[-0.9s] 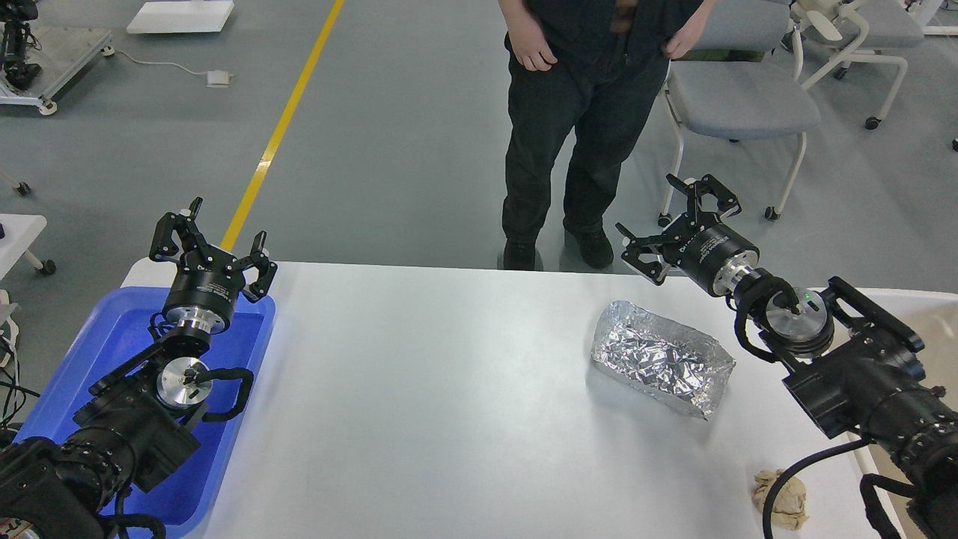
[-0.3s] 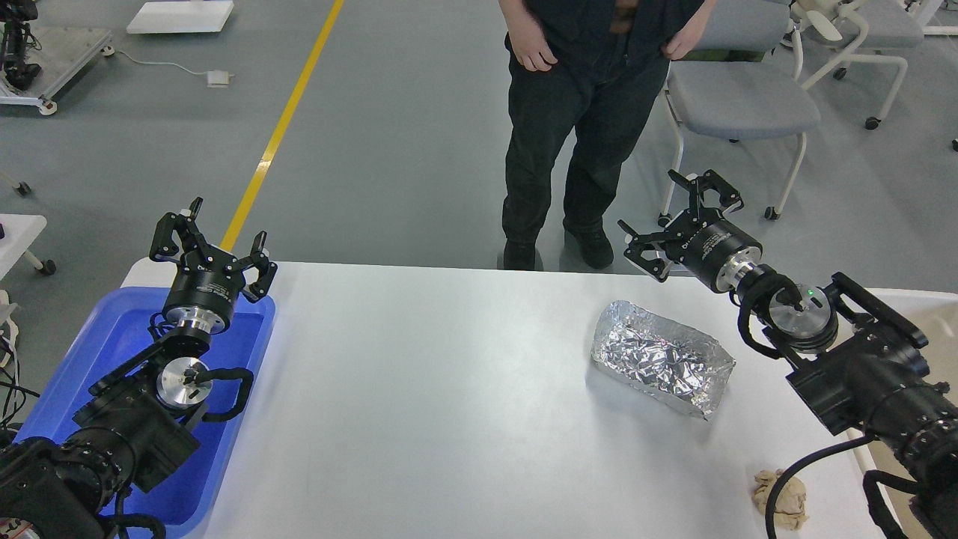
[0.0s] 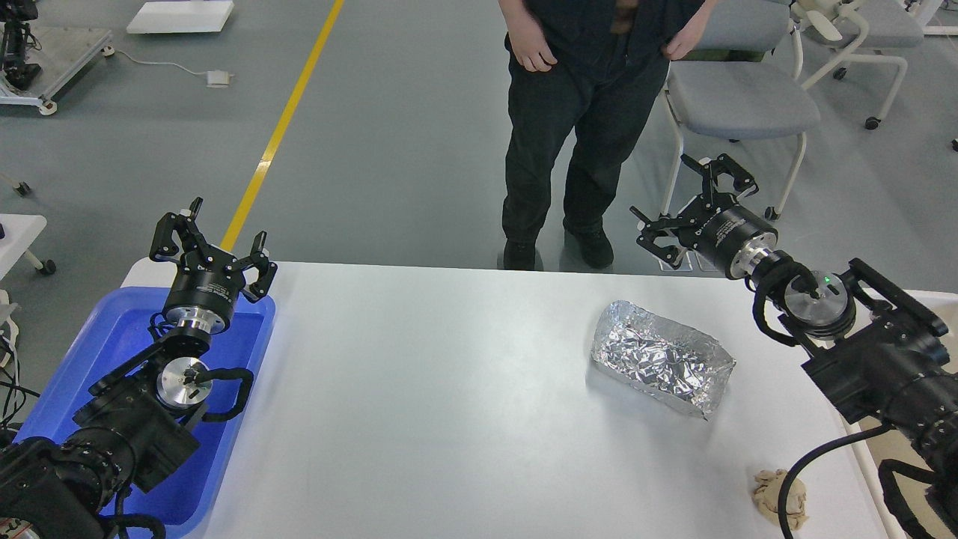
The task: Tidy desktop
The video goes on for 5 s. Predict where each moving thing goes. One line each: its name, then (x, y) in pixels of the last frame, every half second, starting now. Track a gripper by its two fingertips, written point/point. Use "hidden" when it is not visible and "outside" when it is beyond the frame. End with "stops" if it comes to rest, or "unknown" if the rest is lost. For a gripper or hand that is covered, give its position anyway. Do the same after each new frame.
crumpled aluminum foil tray: (662, 359) (662, 359) (662, 359) (662, 359) (662, 359) (662, 359) (662, 359) (660, 360) (654, 363) (670, 324) (691, 275)
robot's right gripper: (681, 147)/(633, 194) (696, 97)/(656, 160) (625, 118)/(634, 180) (628, 238)/(673, 263) (660, 309)/(713, 312) (677, 332)/(731, 333) (674, 346)/(724, 350) (670, 362)/(707, 364) (684, 367)/(684, 367) (680, 362)/(680, 362) (698, 309)/(698, 309)

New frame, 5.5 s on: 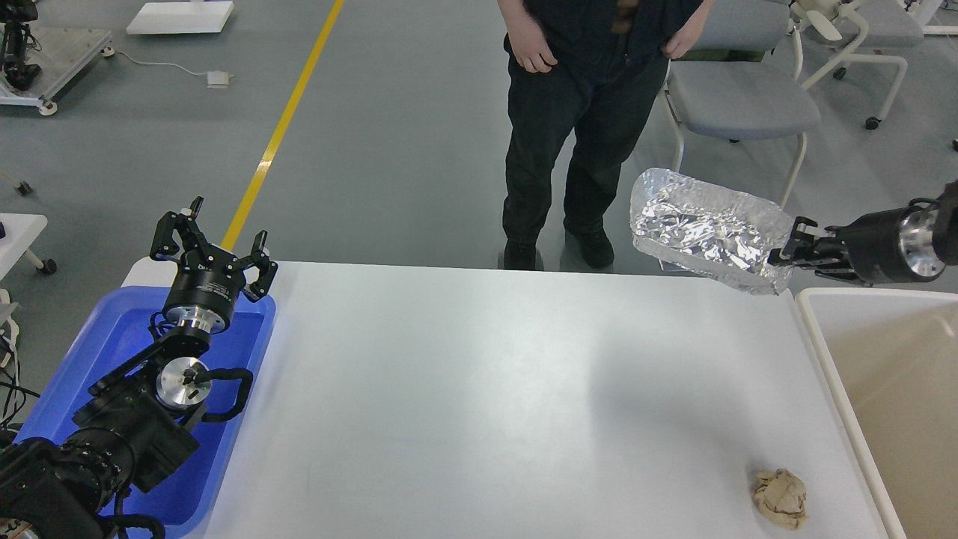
crumpled aluminum foil tray: (711, 229) (812, 205) (887, 248) (926, 305) (943, 341) hidden hidden hidden hidden hidden hidden
robot's right gripper: (750, 240)/(750, 240) (852, 224)/(852, 224) (932, 270)/(932, 270) outside outside outside outside outside/(928, 366) (873, 237)/(833, 287) (786, 184)/(732, 223) (720, 162)/(666, 199)

